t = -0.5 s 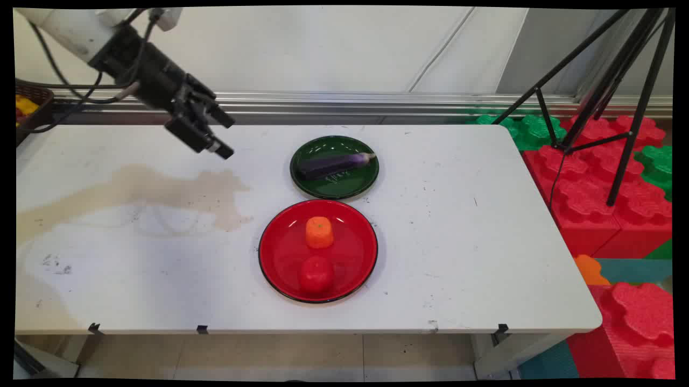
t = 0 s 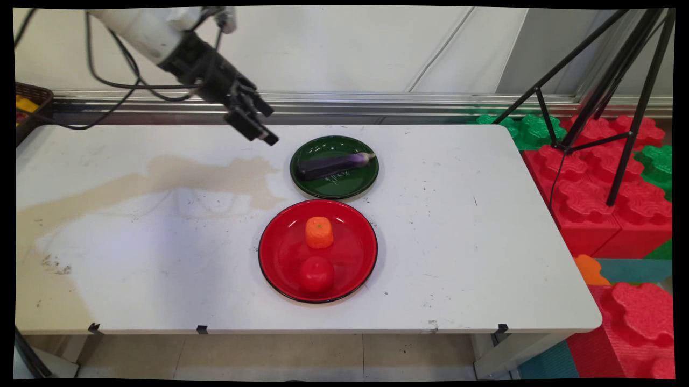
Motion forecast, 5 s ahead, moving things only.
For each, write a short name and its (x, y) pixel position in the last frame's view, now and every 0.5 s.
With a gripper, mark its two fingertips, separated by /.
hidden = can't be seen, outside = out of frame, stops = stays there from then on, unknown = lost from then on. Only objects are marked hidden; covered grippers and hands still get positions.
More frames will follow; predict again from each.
purple eggplant: (333, 164) (333, 164) (333, 164) (333, 164) (333, 164) (333, 164) (334, 164) (334, 164) (331, 155) (323, 141) (309, 126)
black robot gripper: (274, 142)/(271, 112) (288, 150)/(285, 123) (302, 158)/(299, 135) (310, 166)/(308, 146) (308, 173)/(307, 155) (309, 174)/(308, 158) (311, 175)/(309, 161) (310, 175)/(308, 162) (306, 167)/(304, 155) (298, 154)/(297, 143) (281, 139)/(283, 128)

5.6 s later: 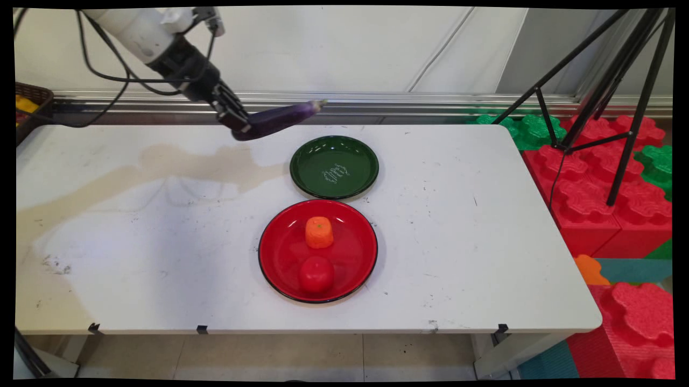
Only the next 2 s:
purple eggplant: (276, 120) (245, 128) (222, 142) (210, 158) (210, 171)
black robot gripper: (244, 131)/(248, 120) (213, 136)/(217, 125) (189, 149)/(194, 138) (180, 164)/(185, 153) (181, 177)/(186, 166)

